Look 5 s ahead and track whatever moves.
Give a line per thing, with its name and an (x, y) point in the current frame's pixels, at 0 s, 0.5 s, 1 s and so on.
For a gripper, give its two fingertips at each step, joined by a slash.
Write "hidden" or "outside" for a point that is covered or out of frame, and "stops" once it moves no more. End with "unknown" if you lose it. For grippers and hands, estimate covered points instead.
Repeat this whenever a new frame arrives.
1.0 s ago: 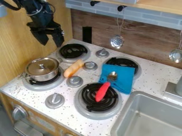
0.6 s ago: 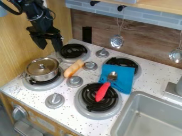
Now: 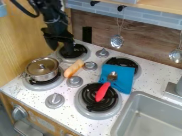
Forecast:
toy bread roll: (74, 68) (74, 68) (74, 68) (74, 68) (74, 68) (73, 68) (71, 68) (73, 66) (79, 59) (85, 56) (90, 59)
steel pot: (42, 71) (42, 71) (42, 71) (42, 71) (43, 68) (45, 64) (47, 61) (41, 70) stops
steel pot lid: (42, 67) (42, 67) (42, 67) (42, 67) (43, 63) (45, 60) (49, 57) (42, 61) (41, 62) stops
black robot gripper: (54, 50)/(70, 54) (63, 56)/(76, 60) (63, 57)/(76, 63) (63, 59)/(76, 66) (63, 62)/(76, 69) (63, 65)/(75, 71) (66, 66)/(76, 72) (69, 65)/(77, 70) (75, 58)/(82, 62) (80, 54)/(89, 58) (86, 58)/(95, 61)

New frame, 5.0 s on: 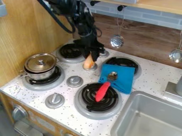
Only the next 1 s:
toy bread roll: (90, 59) (87, 69) (82, 74)
black robot gripper: (86, 58)/(95, 61) (82, 68)/(91, 71) (77, 72)/(86, 76)

